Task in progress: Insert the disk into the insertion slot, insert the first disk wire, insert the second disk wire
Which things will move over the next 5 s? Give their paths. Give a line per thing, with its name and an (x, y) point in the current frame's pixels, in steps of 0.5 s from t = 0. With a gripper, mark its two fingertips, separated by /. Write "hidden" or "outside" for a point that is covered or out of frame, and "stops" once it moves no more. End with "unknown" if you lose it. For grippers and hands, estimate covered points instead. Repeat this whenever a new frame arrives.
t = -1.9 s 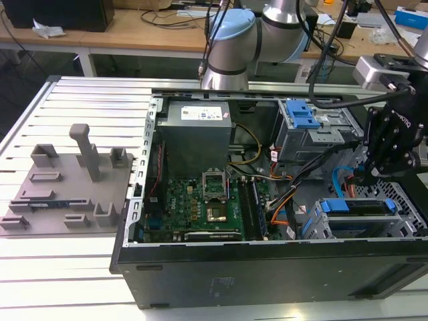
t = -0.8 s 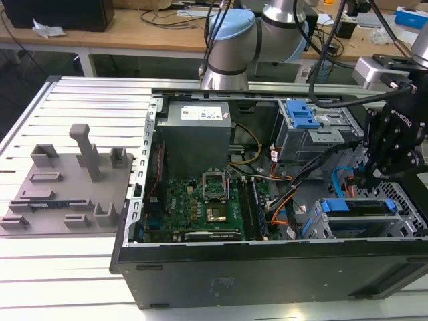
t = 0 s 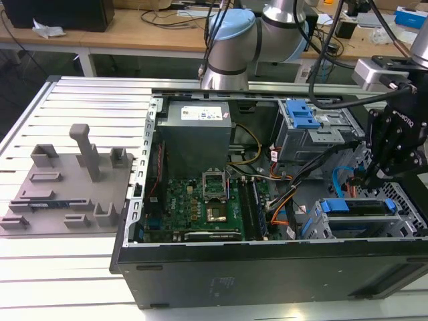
gripper: (372, 182)/(374, 186) (374, 184)/(376, 187) (375, 184)/(377, 188) (375, 184)/(377, 188) (376, 186)/(378, 190) (377, 188)/(379, 192) (378, 190)/(380, 194) (378, 191)/(380, 195) (379, 193)/(381, 197) stops

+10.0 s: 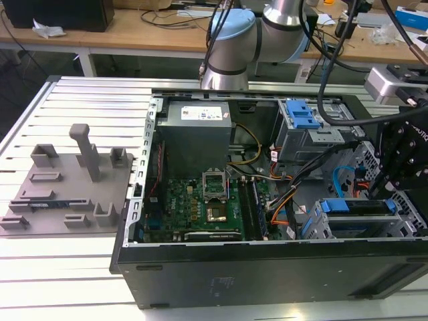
gripper: (380, 193)/(382, 196) (380, 193)/(382, 196) (379, 193)/(382, 197) (378, 195)/(380, 199) (378, 196)/(380, 200) (377, 197)/(379, 201) (376, 199)/(378, 203) (376, 199)/(378, 202) (374, 193)/(381, 205) (371, 186)/(385, 210) (371, 186)/(385, 210)

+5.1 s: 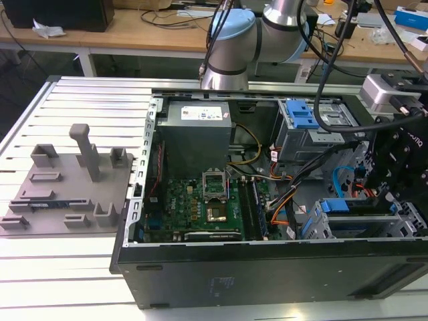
gripper: (372, 187)/(384, 209) (374, 193)/(380, 203) (374, 193)/(380, 203) (374, 193)/(380, 203) (375, 193)/(380, 203) (381, 186)/(387, 195) (385, 180)/(391, 190) (384, 179)/(390, 189) (384, 179)/(390, 189) (384, 179)/(390, 189) (381, 174)/(387, 183)

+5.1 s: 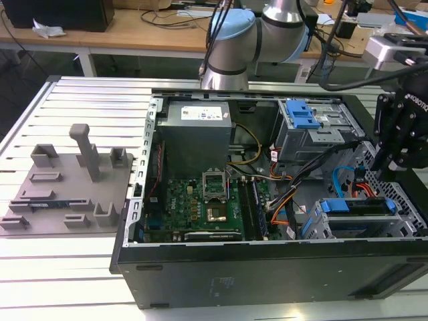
gripper: (380, 172)/(386, 181) (377, 168)/(383, 176) (372, 165)/(378, 173) (371, 165)/(376, 173) (370, 165)/(376, 172) (370, 167)/(377, 174) (365, 169)/(372, 175) (363, 169)/(369, 176) (362, 172)/(365, 175) (362, 173)/(364, 175) (364, 177)/(366, 180)

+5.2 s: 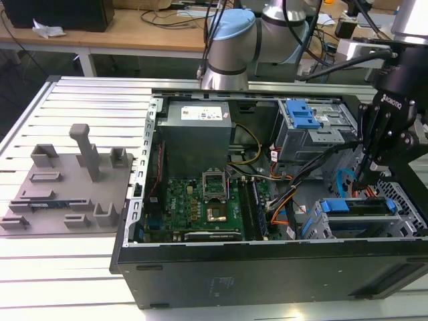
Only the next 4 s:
gripper: (366, 180)/(368, 182) (368, 184)/(370, 187) (369, 188)/(371, 191) (369, 188)/(370, 191) (369, 188)/(370, 191) (369, 190)/(370, 194) (370, 192)/(371, 196) stops

